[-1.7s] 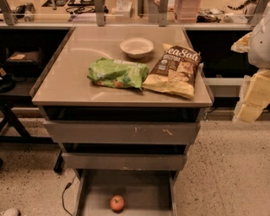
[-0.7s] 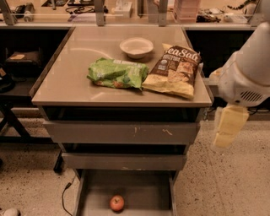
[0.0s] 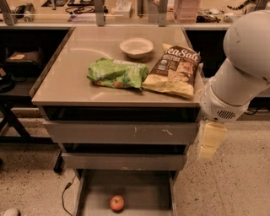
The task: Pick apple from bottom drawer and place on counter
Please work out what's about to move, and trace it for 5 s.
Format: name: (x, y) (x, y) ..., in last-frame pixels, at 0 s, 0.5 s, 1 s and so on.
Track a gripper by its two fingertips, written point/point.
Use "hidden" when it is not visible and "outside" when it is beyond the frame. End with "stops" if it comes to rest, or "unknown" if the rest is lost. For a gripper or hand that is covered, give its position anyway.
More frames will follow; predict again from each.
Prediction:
robot gripper: (197, 94)/(203, 160) (186, 118)/(190, 182) (179, 134)/(181, 195) (175, 143)/(175, 203) (173, 159)/(170, 214) (169, 167)/(166, 214) (167, 172)/(162, 214) (164, 176)/(158, 214) (160, 181)/(154, 214) (155, 184)/(151, 214) (150, 185)/(147, 214)

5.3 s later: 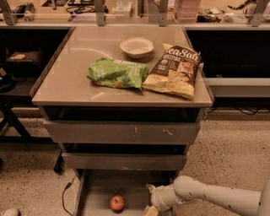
robot gripper: (147, 185)/(144, 214) (144, 185)/(141, 214) (140, 184)/(137, 214) (136, 183)/(133, 214) (133, 182)/(129, 214) (130, 181)/(124, 214) (127, 178)/(120, 214) (125, 180)/(119, 214) (124, 181)/(118, 214) (122, 183)/(117, 214) (119, 186)/(115, 214)

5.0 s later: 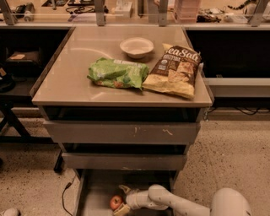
red apple: (116, 203) (117, 202) (117, 202) (117, 202) (118, 199) (120, 198) (122, 195) (122, 195) (121, 193) (120, 191) (118, 189)
robot gripper: (119, 186)/(115, 214) (116, 191)/(112, 208) (115, 192)/(112, 209) (115, 191)/(113, 208) (116, 189)/(113, 205) (118, 187)/(116, 204) (120, 184)/(118, 202) (120, 184)/(117, 202) (119, 182)/(116, 201) (117, 179)/(113, 199) (115, 176)/(111, 197)

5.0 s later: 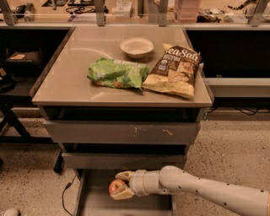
red apple: (118, 189) (111, 186) (103, 182) (95, 176) (92, 174) (82, 166) (78, 163) (73, 156) (68, 143) (64, 134) (63, 132)
robot gripper: (115, 176)/(111, 197) (108, 173)/(104, 194) (100, 169)/(95, 191) (91, 163)/(88, 186) (87, 160)/(84, 184) (75, 151)/(75, 177) (71, 148)/(71, 174) (65, 141)/(66, 168) (59, 127)/(61, 156) (55, 118)/(57, 147) (53, 116)/(55, 145)

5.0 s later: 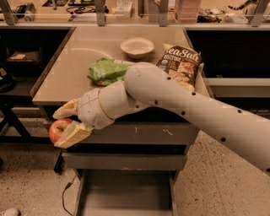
red apple: (63, 132) (60, 116) (55, 89) (52, 86) (52, 80) (54, 73) (56, 65) (57, 69) (59, 72) stops
robot gripper: (53, 116)/(55, 145) (51, 100)/(53, 128) (43, 74)/(49, 100) (40, 70)/(46, 97) (40, 65)/(47, 91) (42, 58)/(49, 82) (43, 51)/(52, 74) (45, 55)/(53, 76) (47, 59)/(54, 77) (47, 60)/(54, 78) (48, 61)/(54, 78)

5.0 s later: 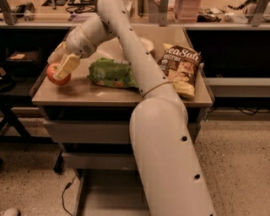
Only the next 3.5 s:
robot gripper: (48, 61)/(54, 78) (49, 62)/(55, 79) (49, 64)/(56, 80) (49, 64)/(56, 80) (49, 62)/(55, 79) (50, 58)/(57, 79) (52, 49)/(66, 85) (49, 35)/(62, 74)

